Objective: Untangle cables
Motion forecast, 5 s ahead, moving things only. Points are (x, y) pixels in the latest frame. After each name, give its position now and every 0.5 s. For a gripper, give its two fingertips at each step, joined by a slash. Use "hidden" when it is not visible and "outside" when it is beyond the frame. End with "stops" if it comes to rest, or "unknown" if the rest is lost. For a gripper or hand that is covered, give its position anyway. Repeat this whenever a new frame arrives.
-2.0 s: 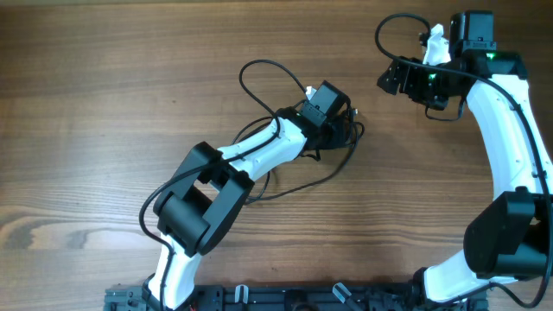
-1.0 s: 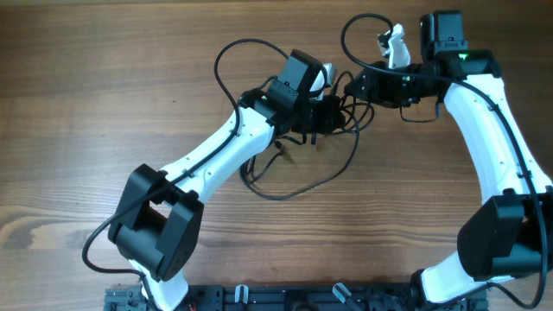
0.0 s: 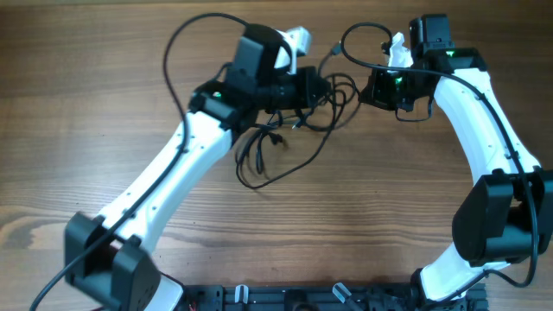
medium black cable: (318, 102) (321, 112) (339, 126) (339, 127) (339, 128) (334, 96) (329, 65) (318, 63) (311, 73) (301, 56) (257, 39)
long black cable: (298, 134) (301, 138) (318, 157) (318, 157) (318, 157) (317, 127) (316, 97) (317, 112) (307, 123) (302, 121) (287, 126)
thin black cable: (285, 131) (294, 134) (298, 145) (298, 145) (298, 145) (304, 119) (310, 93) (303, 117) (294, 134) (298, 138) (283, 108)
robot's left gripper: (330, 86)/(330, 86) (328, 104)/(329, 104) (317, 106)/(334, 106) (342, 166)/(359, 169) (337, 160)/(353, 156) (345, 111)/(345, 111) (324, 54)/(324, 54) (316, 54)/(316, 54) (315, 52)/(315, 52) (309, 26)/(309, 26) outside
robot's right gripper: (360, 98)/(361, 98) (362, 97)/(363, 98) (362, 90)/(378, 97) (364, 85)/(382, 94) (353, 88)/(373, 97) (352, 88)/(375, 97) (356, 90)/(368, 95) (346, 54)/(367, 57) (335, 63)/(352, 60) (341, 97)/(360, 106) (338, 106)/(357, 115)

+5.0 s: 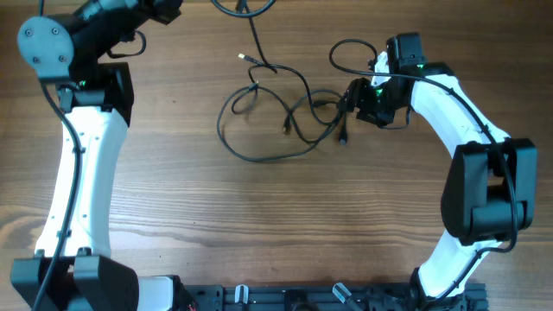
medium black cable: (257, 39) (272, 48) (272, 41) (273, 30) (272, 56) (281, 95) (384, 27) (502, 69) (523, 92) stops
long black cable: (287, 126) (287, 126) (287, 126) (287, 126) (291, 139) stops
thin black cable: (283, 108) (285, 112) (285, 112) (285, 113) (285, 128) (287, 123) stops
robot's left gripper: outside outside outside outside (231, 28)/(231, 25) (210, 71)/(233, 35) (206, 78)/(231, 42) (205, 79)/(231, 44) (205, 82)/(231, 47) (217, 88)/(249, 72) (222, 96)/(248, 83)
robot's right gripper: (338, 106)/(357, 115) (319, 73)/(343, 71) (275, 55)/(297, 42) (278, 84)/(278, 84) (308, 109)/(308, 109) (311, 82)/(311, 82) (490, 3)/(490, 3) outside (529, 69)/(543, 100) (366, 73)/(389, 83) (333, 118)/(333, 118)

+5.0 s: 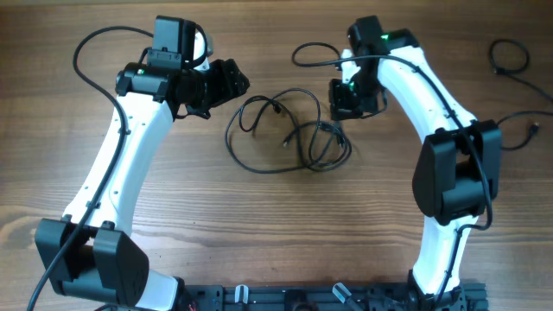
long black cable: (290, 137) (281, 119) (285, 91) (289, 111) (291, 124) (289, 117) (289, 103) (340, 106) (404, 113) (467, 120) (486, 127)
thin black cable: (287, 121) (275, 131) (280, 112) (288, 138) (292, 157) (270, 139) (221, 99) (220, 93) (230, 95) (240, 97) (236, 107)
robot's left gripper: (222, 96)/(248, 83) (225, 96)/(250, 84) (239, 121)/(261, 111) (253, 119)/(270, 116) (252, 128)/(265, 133) (242, 117)/(243, 117) (174, 48)/(174, 48) (134, 82)/(134, 81) (210, 71)/(210, 71) (232, 80)/(233, 80) (227, 83)/(248, 73)
robot's right gripper: (333, 118)/(333, 118) (306, 75)/(306, 75) (306, 11)/(306, 11) (319, 1)/(319, 1) (319, 4)/(319, 4) (333, 39)/(333, 39) (389, 81)/(389, 82) (399, 72)/(399, 72) outside (551, 43)/outside (459, 30)/(495, 55)

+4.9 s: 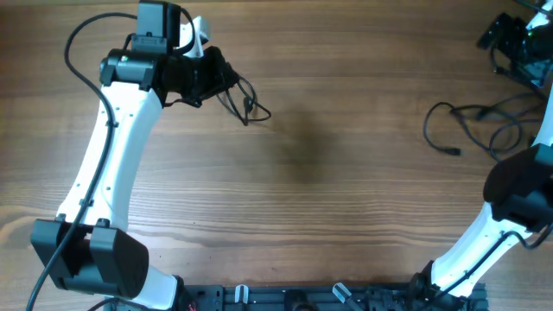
thin black cable: (242, 98) (214, 147) (220, 138) (294, 92) (367, 45) (435, 59) (466, 65) (471, 62) stops
robot's left gripper: (234, 79)/(239, 77) (189, 102)/(228, 81) (125, 118)/(155, 83) (125, 120)/(156, 86) (128, 119)/(158, 84) (175, 94)/(209, 65) (204, 91)/(241, 67) stops
robot's right gripper: (475, 40)/(510, 67) (345, 49)/(384, 56) (247, 138)/(270, 139) (232, 140)/(233, 140) (405, 5)/(405, 5) (493, 18)/(493, 18) outside/(527, 25) (438, 83)/(473, 104) (434, 85)/(470, 105) (403, 144)/(444, 141) (396, 158)/(434, 159)

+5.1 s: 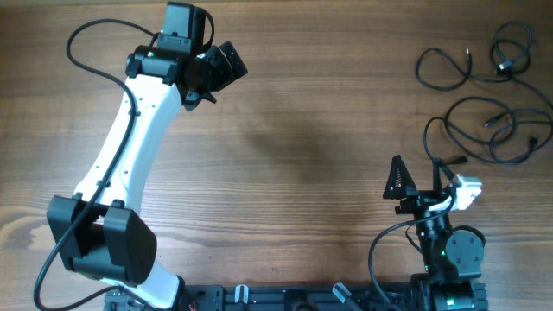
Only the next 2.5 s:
robot's left gripper: (205, 91)/(241, 67) (204, 91)/(241, 67) (193, 80)/(237, 68) (147, 139)/(192, 132) (145, 157)/(192, 158) (144, 159)/(190, 158)

